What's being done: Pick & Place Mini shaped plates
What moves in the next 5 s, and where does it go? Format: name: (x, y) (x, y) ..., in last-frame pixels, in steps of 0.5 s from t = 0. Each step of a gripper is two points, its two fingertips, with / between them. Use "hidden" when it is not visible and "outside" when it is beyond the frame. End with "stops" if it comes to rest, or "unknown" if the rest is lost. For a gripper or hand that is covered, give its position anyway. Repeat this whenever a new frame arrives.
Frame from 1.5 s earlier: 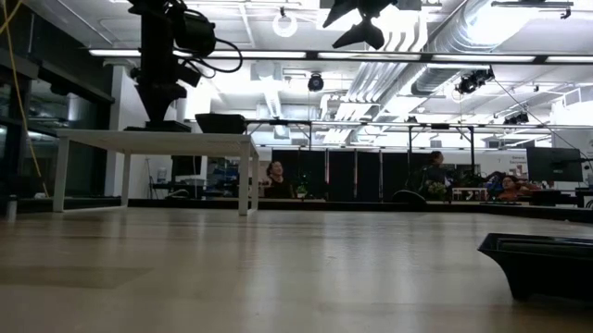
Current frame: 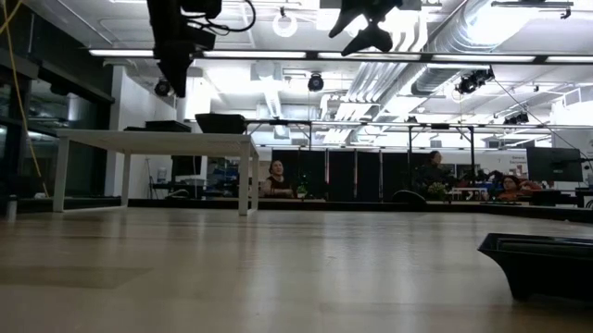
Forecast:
robot's left gripper: (179, 95)/(181, 96) (196, 69)/(196, 68) (221, 19)/(218, 11) outside outside outside outside outside outside stops
robot's right gripper: (331, 36)/(342, 53) (353, 41)/(363, 56) (392, 8)/(389, 32) outside outside outside/(482, 22) (534, 79)/(518, 124) outside/(570, 227) outside/(564, 233) (585, 194)/(548, 230) (584, 233)/(553, 261)

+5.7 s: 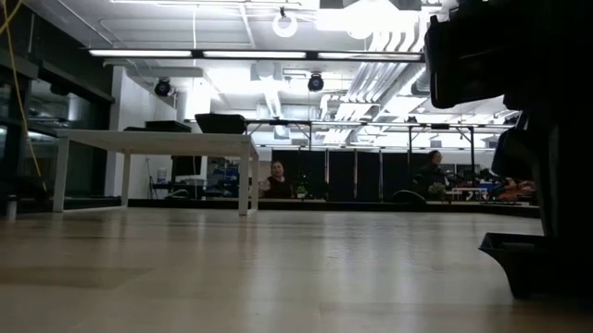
small black square plate: (553, 265) (563, 265) (385, 130) (288, 0) (283, 2) (276, 1) (276, 2) stops
robot's left gripper: outside outside outside outside outside (252, 3)/outside stops
robot's right gripper: (576, 249)/(568, 254) (574, 250)/(574, 250) (409, 127)/(409, 127) outside outside outside outside outside stops

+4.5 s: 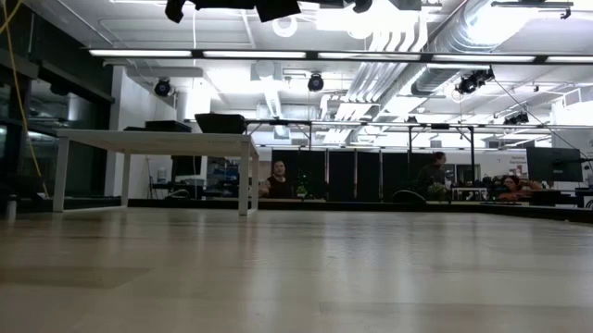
small black square plate: (276, 7) (275, 7) (274, 9) (276, 14) (276, 14) (276, 14) (275, 15) (273, 16) (262, 21) (245, 27) (222, 42)
robot's left gripper: (253, 4)/outside (251, 4)/outside (251, 10)/(256, 6) (256, 12)/(261, 7) (254, 12)/(258, 9) (257, 12)/(257, 12) (257, 15)/(258, 14) (256, 15)/(256, 15) (254, 16)/(254, 16) (246, 11)/(246, 11) (211, 45)/(211, 45)
robot's right gripper: outside outside outside (290, 3)/(290, 3) (289, 2)/(289, 2) (288, 1)/(288, 1) (287, 0)/(287, 0) (286, 0)/(287, 0) outside/(288, 2) outside (336, 4)/(343, 18)

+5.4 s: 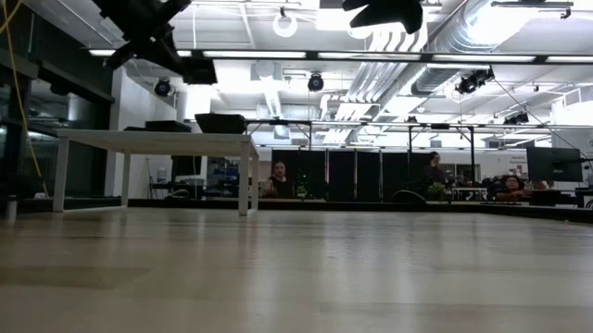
small black square plate: (198, 71) (185, 82) (172, 99) (170, 110) (162, 109) (160, 110) (162, 112) (167, 111) (166, 112) (168, 112) (168, 117)
robot's left gripper: (186, 72)/(186, 72) (171, 80)/(171, 80) (158, 94)/(158, 94) (157, 106)/(157, 106) (155, 103)/(155, 103) (145, 107)/(145, 107) (150, 107)/(150, 107) (151, 106)/(151, 106) (152, 107)/(152, 107) stops
robot's right gripper: (345, 9)/(350, 24) (345, 9)/(351, 25) (346, 12)/(353, 28) (346, 14)/(354, 30) (346, 15)/(355, 31) stops

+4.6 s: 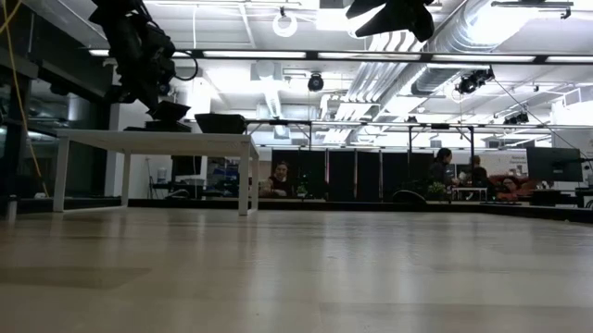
small black square plate: (169, 112) (167, 118) (166, 123) stops
robot's left gripper: (155, 108)/(155, 108) (157, 106)/(157, 106) (153, 112)/(156, 109) (158, 107)/(161, 103) (153, 54)/(154, 51) (153, 54)/(152, 49) (174, 82)/(174, 79) (174, 88)/(174, 84) (174, 88)/(173, 84) (173, 90)/(173, 86) (172, 100)/(172, 96)
robot's right gripper: (348, 19)/(357, 34) (348, 19)/(357, 34) (348, 19)/(357, 34) (351, 16)/(359, 32) (423, 19)/(425, 38) (417, 44)/(419, 67) (401, 63)/(403, 83) (402, 50)/(403, 71) (412, 39)/(411, 59) (432, 53)/(429, 72) (449, 45)/(443, 64)

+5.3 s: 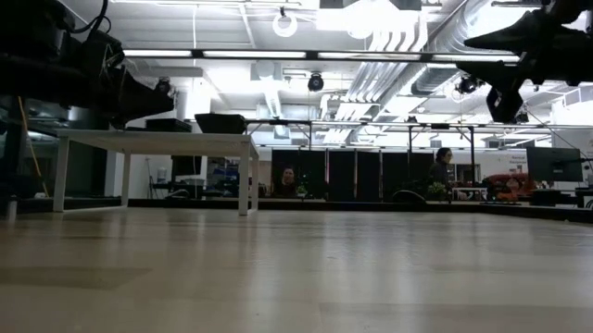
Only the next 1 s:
robot's right gripper: (463, 46)/(456, 64) (460, 65)/(456, 81) (461, 68)/(456, 83)

